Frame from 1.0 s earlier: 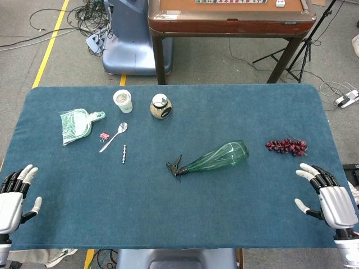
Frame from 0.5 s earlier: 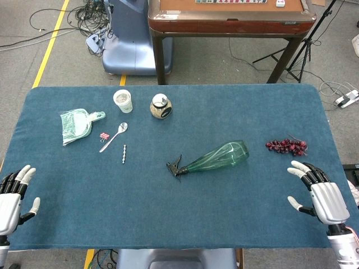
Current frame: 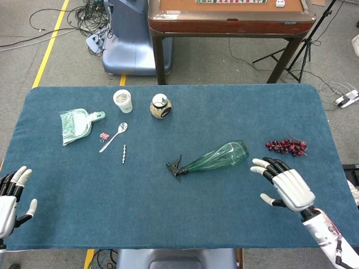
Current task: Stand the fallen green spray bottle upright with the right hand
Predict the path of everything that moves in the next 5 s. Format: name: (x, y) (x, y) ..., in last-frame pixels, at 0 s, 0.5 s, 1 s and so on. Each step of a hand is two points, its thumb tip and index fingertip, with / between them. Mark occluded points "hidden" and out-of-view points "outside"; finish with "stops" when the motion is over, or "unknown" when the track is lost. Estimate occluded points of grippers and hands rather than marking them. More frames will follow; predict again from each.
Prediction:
green spray bottle: (214, 159) (214, 159) (214, 159) (214, 160) (214, 158) (212, 157) (213, 150) (208, 148) (210, 154) stops
right robot hand: (261, 195)/(251, 169) (230, 185)/(216, 163) (211, 178)/(195, 159) (204, 176)/(189, 160) (201, 173)/(188, 159) (198, 169)/(189, 153) (204, 155)/(201, 139) (205, 148)/(203, 133) (208, 156)/(205, 139) (212, 162)/(208, 142) (211, 160)/(210, 123)

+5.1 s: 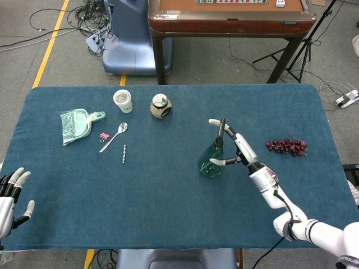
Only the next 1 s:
left robot hand: (32, 201)/(30, 173) (36, 199)/(35, 170) (41, 197)/(40, 168)
right robot hand: (211, 160)/(210, 120) (250, 177)/(249, 140) (282, 193)/(283, 155)

